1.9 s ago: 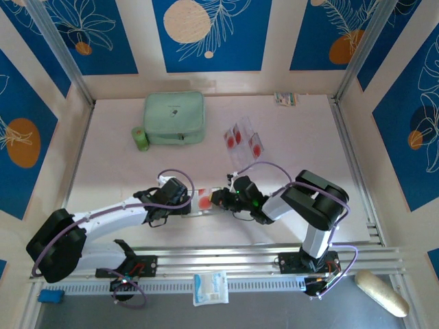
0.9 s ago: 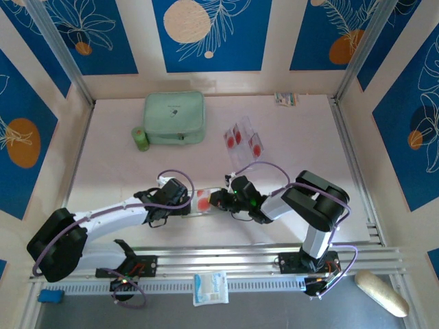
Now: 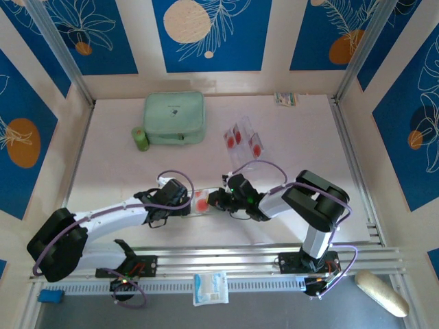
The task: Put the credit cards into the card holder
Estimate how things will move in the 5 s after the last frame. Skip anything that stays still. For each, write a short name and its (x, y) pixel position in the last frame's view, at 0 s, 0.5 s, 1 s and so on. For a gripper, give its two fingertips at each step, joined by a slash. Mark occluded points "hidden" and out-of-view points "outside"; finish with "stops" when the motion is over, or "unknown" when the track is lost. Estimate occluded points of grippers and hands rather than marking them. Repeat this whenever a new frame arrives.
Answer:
robot's left gripper: (160, 205)/(183, 204) (159, 205)/(183, 204) (159, 206)/(183, 205) (160, 206)/(183, 205) (155, 202)/(179, 199) (151, 206)/(175, 203) (152, 206)/(176, 203) (154, 205)/(178, 202) (158, 198)/(182, 195) (158, 199)/(182, 196) (157, 203)/(181, 201)

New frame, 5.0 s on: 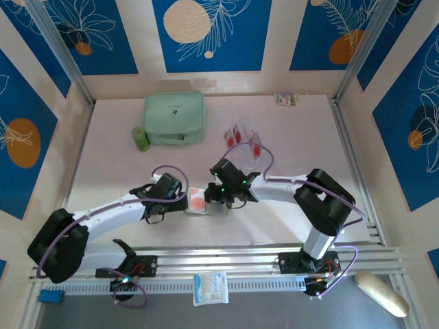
robot's left gripper: (157, 203)/(181, 200) (156, 206)/(180, 203) (156, 205)/(179, 203) (153, 204)/(177, 200) (158, 196)/(182, 193) (174, 193)/(198, 193) (180, 196)/(204, 198) (183, 197)/(206, 198) (185, 197)/(208, 199) (183, 202)/(205, 203) (182, 202)/(204, 203)
robot's right gripper: (207, 198)/(207, 198) (206, 202)/(206, 202) (202, 201)/(202, 201) (203, 196)/(203, 196) (216, 194)/(217, 194) (222, 194)/(222, 194) (224, 195)/(224, 195) (219, 195)/(219, 195) (217, 196)/(218, 196) (216, 193)/(219, 194) (213, 192)/(220, 194)

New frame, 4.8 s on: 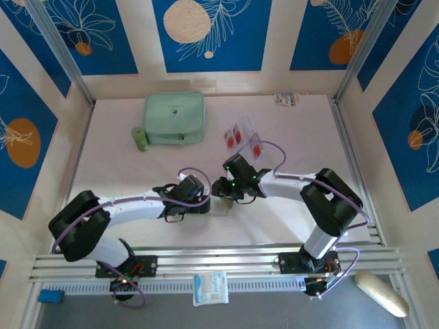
robot's left gripper: (183, 202)/(205, 204) (181, 202)/(203, 203) (179, 199)/(202, 199) (166, 194)/(191, 193) (161, 195)/(185, 193) (160, 197)/(185, 195) (170, 191)/(195, 191) (175, 191)/(200, 191) stops
robot's right gripper: (214, 192)/(221, 194) (211, 192)/(220, 194) (208, 192)/(217, 194) (193, 186)/(204, 189) (187, 190)/(199, 193) (193, 181)/(204, 184) (221, 188)/(234, 190) (229, 197)/(239, 198) (239, 198)/(240, 198) (246, 189)/(253, 190) (252, 148)/(262, 149)

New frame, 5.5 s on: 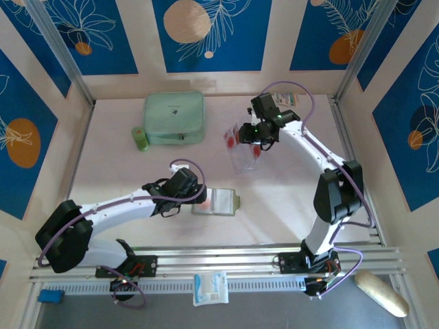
white and red credit card: (230, 139) (230, 139) (230, 139) (230, 139) (230, 139) (230, 139) (230, 139) (229, 139) (227, 137) (225, 143) (224, 163)
robot's left gripper: (176, 191)/(200, 190) (173, 192)/(196, 191) (173, 194)/(196, 192) (172, 195)/(195, 192) (172, 195)/(195, 192) (173, 195)/(195, 192) (172, 196)/(195, 192) (172, 196)/(195, 192) (172, 196)/(195, 192) (167, 194)/(191, 191) (169, 189)/(193, 188)
robot's right gripper: (243, 139)/(252, 139) (229, 137)/(237, 136) (228, 135)/(236, 133) (229, 135)/(235, 134) (228, 138)/(235, 135) (228, 139)/(235, 136) (228, 140)/(234, 137) (229, 137)/(233, 135) (228, 136)/(228, 136) (223, 124)/(223, 124) (228, 159)/(228, 159)

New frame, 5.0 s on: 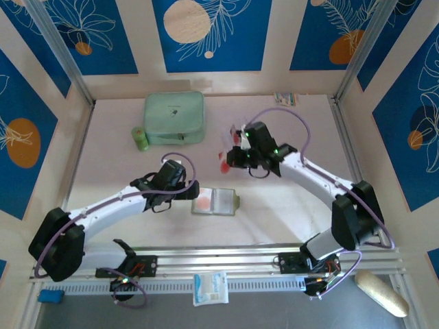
white and red credit card: (224, 163) (222, 189) (219, 193) (218, 193) (217, 194) (216, 196) (216, 197) stops
robot's left gripper: (170, 189)/(193, 188) (175, 193)/(199, 195) (175, 194)/(199, 198) (171, 199)/(195, 203) stops
robot's right gripper: (228, 160)/(228, 160) (227, 189)/(227, 189) (224, 191)/(225, 191) (224, 191)/(224, 191) (222, 193)/(223, 193) (221, 194)/(222, 194) (222, 196)/(222, 196) stops

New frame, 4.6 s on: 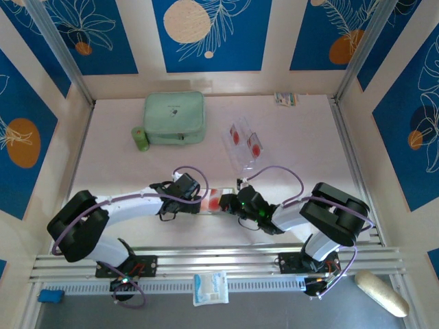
white and red credit card: (215, 200) (215, 200) (215, 201) (212, 201) (212, 201) (212, 201) (206, 201) (204, 201) (203, 201) (201, 202) (200, 202)
robot's left gripper: (170, 200)/(194, 204) (170, 200)/(194, 204) (170, 200)/(194, 204) (171, 200)/(194, 203) (168, 197)/(192, 199) (163, 202)/(187, 204) stops
robot's right gripper: (221, 198)/(221, 198) (221, 199)/(221, 199) (220, 199)/(220, 200) (216, 198)/(218, 199) (219, 192)/(224, 193) (218, 197)/(218, 197) (209, 198)/(209, 198) (212, 196)/(213, 196) (213, 201)/(213, 201) (210, 203)/(210, 203) (207, 203)/(207, 203)

